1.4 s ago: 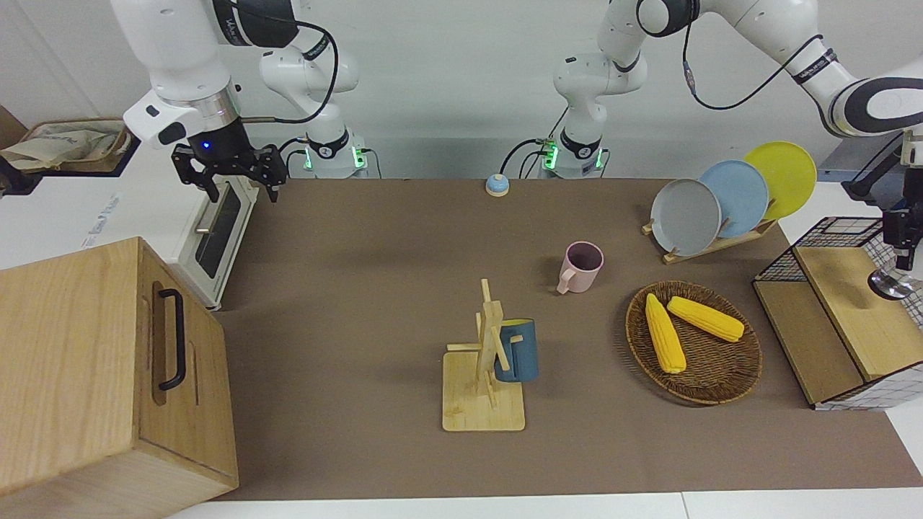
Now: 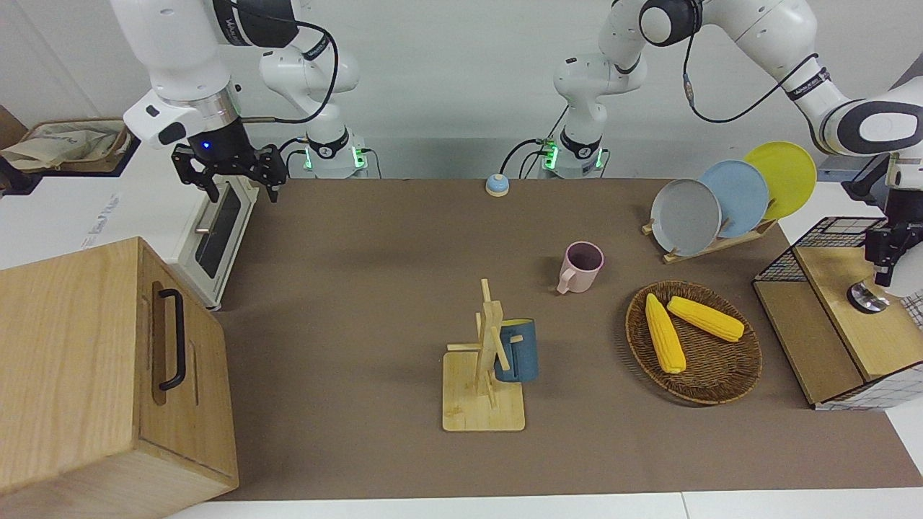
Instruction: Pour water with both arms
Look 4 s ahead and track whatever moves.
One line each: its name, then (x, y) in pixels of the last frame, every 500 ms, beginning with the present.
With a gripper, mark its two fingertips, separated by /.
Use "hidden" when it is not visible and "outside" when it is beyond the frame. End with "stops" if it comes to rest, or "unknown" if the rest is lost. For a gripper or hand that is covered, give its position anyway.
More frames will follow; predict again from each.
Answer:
right gripper: (881, 281)/(909, 283) (876, 279)/(911, 284) (869, 268)/(912, 274) (863, 236)/(912, 241) (848, 200)/(897, 202) (828, 188)/(873, 190) (758, 190)/(804, 192) (702, 195)/(751, 195) (685, 198)/(736, 196)

